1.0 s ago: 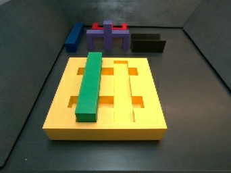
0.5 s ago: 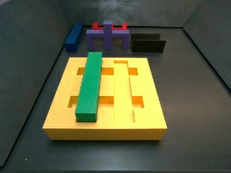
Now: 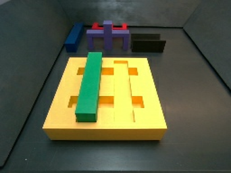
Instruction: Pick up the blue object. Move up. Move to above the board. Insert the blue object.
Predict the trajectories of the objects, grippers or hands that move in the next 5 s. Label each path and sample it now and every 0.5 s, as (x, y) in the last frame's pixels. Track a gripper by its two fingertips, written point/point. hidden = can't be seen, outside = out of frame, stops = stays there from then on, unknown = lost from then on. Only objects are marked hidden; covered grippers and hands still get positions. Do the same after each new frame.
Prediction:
blue rectangular bar: (74, 37) (74, 37) (74, 37) (74, 37) (74, 37) (74, 37) (74, 38) (73, 39) (73, 39) (71, 29) hidden
robot gripper: outside (78, 15)/(101, 15) (72, 22)/(95, 22) (70, 27)/(92, 28) (69, 33)/(90, 33) (68, 37)/(87, 38) (71, 38)/(83, 38) (70, 39)/(81, 39) (70, 38)/(81, 39) (68, 28)/(80, 29) outside

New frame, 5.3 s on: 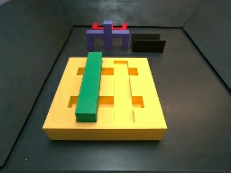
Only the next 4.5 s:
blue rectangular bar: hidden hidden hidden hidden (130, 8) (144, 43) (138, 72) (129, 86) (124, 89) (124, 90)
robot gripper: outside outside outside outside outside (126, 37)/(152, 38) (124, 66)/(146, 67) (117, 81)/(137, 81) (113, 84)/(133, 84) (113, 86)/(133, 86)

